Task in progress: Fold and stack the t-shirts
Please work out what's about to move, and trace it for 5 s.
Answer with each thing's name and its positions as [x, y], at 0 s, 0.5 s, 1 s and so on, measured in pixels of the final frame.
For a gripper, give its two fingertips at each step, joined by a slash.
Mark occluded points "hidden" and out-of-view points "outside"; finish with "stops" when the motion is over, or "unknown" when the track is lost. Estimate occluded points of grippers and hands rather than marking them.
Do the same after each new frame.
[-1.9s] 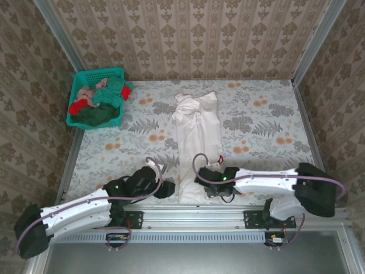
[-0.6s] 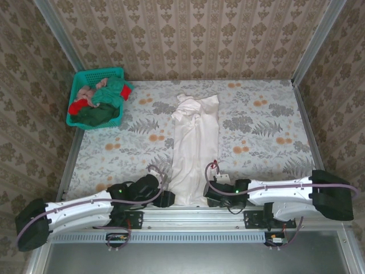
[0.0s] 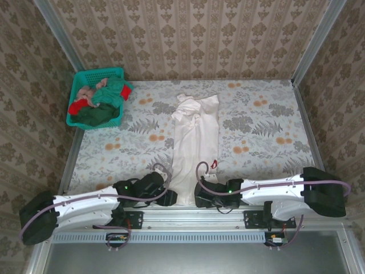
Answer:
white t-shirt with red print: [195, 151] [195, 151] [195, 144] [196, 134] [196, 130] [195, 127] [195, 127] [195, 127] [195, 129] stops
robot's left gripper: [167, 195]/[176, 197] [174, 196]/[175, 196] [177, 175]/[177, 175] [179, 142]/[179, 142] [183, 129]/[183, 129] [180, 126]/[183, 125] [168, 125]/[172, 124] [176, 152]/[181, 152] [172, 157]/[178, 157] [168, 150]/[175, 149] [168, 156]/[175, 155]
robot's right gripper: [199, 200]/[208, 199] [203, 199]/[205, 199] [208, 181]/[208, 181] [213, 149]/[213, 149] [212, 132]/[212, 132] [213, 127]/[217, 127] [195, 141]/[200, 140] [194, 124]/[199, 123] [194, 120]/[202, 119] [202, 158]/[209, 157] [203, 164]/[214, 162]

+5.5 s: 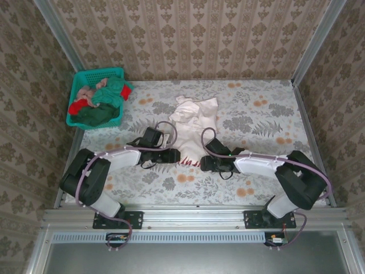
white t-shirt with red print: [194, 132] [194, 132] [192, 131] [191, 131] [190, 128] [190, 126] [190, 126] [188, 124] [186, 123] [194, 122] [202, 121]
robot's left gripper: [171, 158]/[179, 158] [175, 160]/[178, 160] [174, 161]/[174, 161] [171, 142]/[171, 142] [169, 113]/[169, 113] [164, 112]/[169, 110] [168, 108]/[175, 107] [175, 120]/[180, 119] [165, 116]/[173, 115] [147, 132]/[162, 129] [140, 126]/[157, 124]
robot's right gripper: [204, 165]/[216, 165] [206, 165]/[215, 165] [208, 164]/[209, 164] [208, 145]/[208, 145] [205, 112]/[205, 112] [201, 108]/[204, 109] [202, 108]/[210, 109] [197, 107]/[202, 108] [199, 107]/[207, 108] [187, 122]/[198, 123] [189, 119]/[204, 117]

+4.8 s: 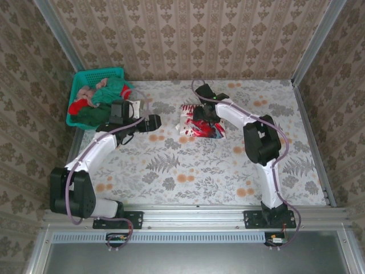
white t-shirt with red print: [201, 122] [202, 120] [242, 108] [259, 106] [271, 103] [275, 100] [277, 98] [275, 98] stops
robot's left gripper: [142, 123]/[159, 121] [138, 131]/[156, 129] [134, 132]/[152, 131] [130, 134]/[149, 134] [127, 136]/[147, 136] [127, 136]/[147, 136] [127, 137]/[146, 137] [126, 136]/[145, 136] [127, 136]/[146, 136] [121, 135]/[141, 134] [107, 141]/[128, 140]
robot's right gripper: [197, 118]/[211, 119] [194, 123]/[209, 120] [229, 108]/[244, 108] [257, 97]/[272, 102] [248, 102]/[265, 102] [254, 99]/[267, 98] [257, 95]/[272, 94] [257, 90]/[273, 92] [276, 122]/[283, 126] [263, 115]/[274, 122] [246, 133]/[266, 135]

